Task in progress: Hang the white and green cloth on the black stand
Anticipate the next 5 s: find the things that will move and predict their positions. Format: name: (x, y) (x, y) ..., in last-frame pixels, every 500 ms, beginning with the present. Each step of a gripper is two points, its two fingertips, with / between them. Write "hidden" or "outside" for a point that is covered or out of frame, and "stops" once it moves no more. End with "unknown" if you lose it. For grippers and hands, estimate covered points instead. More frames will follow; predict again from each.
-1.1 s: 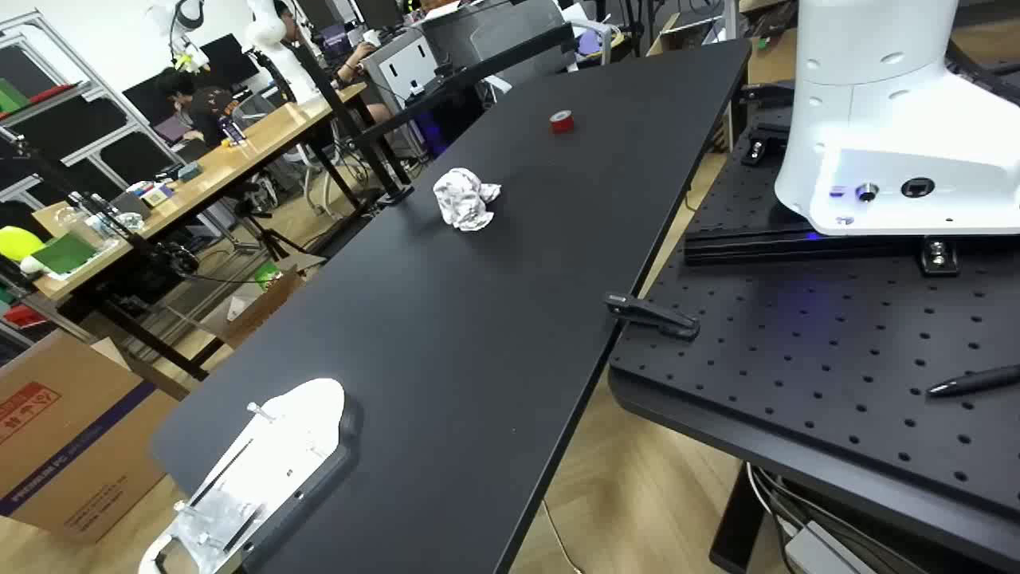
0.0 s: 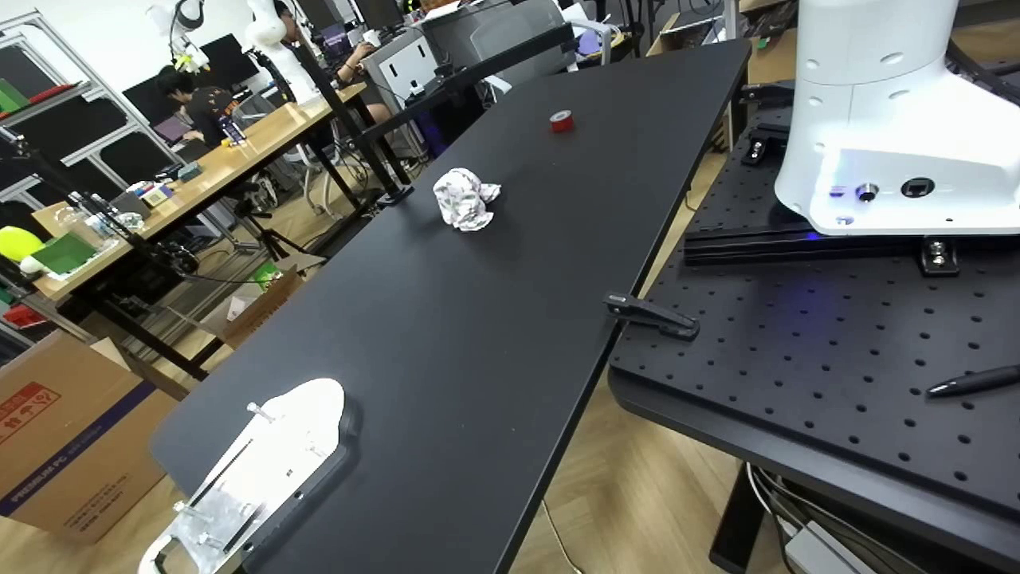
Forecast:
white and green cloth: (464, 199) (464, 199) (464, 199) (464, 199) (464, 199) (464, 199) (465, 201) (467, 202) (462, 190) (441, 103) (459, 32)
black robot gripper: outside (481, 70)/(515, 45) (481, 117)/(513, 88) (473, 157)/(505, 129) (461, 164)/(495, 138) (443, 176)/(480, 153) (449, 186)/(475, 171) (455, 191)/(463, 187) (438, 161)/(445, 158) (407, 53)/(413, 50) outside

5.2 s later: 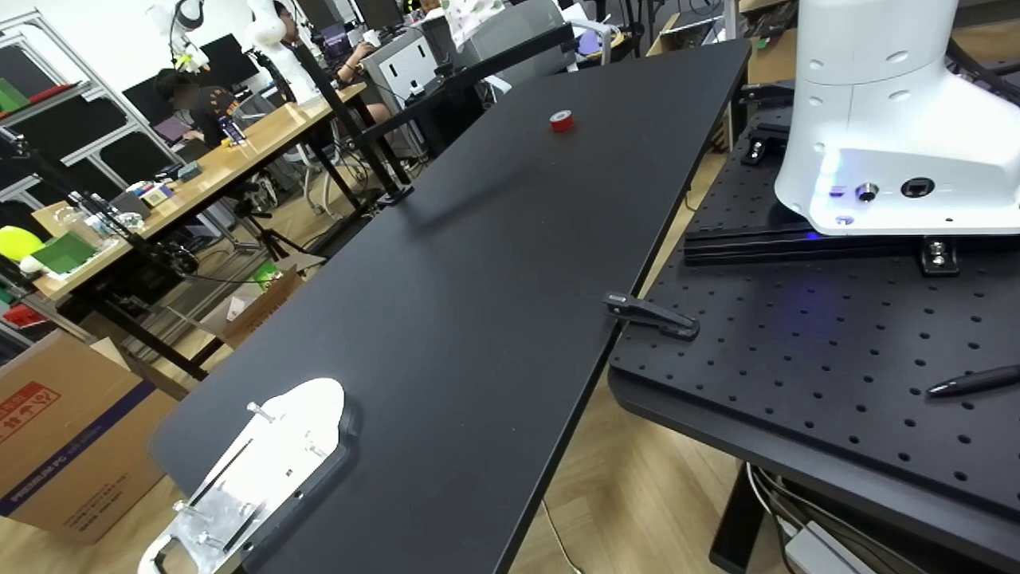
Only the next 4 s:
white and green cloth: (467, 5) (503, 7) (519, 31) (529, 43) (535, 45) (541, 47) stops

